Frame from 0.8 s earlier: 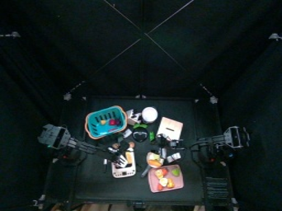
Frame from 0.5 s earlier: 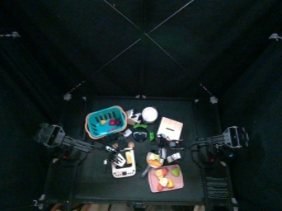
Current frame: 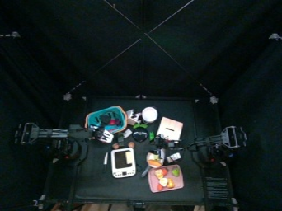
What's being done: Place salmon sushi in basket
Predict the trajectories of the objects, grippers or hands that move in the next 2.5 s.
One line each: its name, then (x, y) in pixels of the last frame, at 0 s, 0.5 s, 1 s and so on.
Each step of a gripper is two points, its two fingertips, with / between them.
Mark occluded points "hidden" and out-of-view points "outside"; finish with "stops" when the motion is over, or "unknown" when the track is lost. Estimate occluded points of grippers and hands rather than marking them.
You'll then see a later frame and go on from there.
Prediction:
salmon sushi: (104, 140) (98, 128) (98, 129) stops
left gripper: (107, 142)/(109, 137) (101, 128)/(101, 123) stops

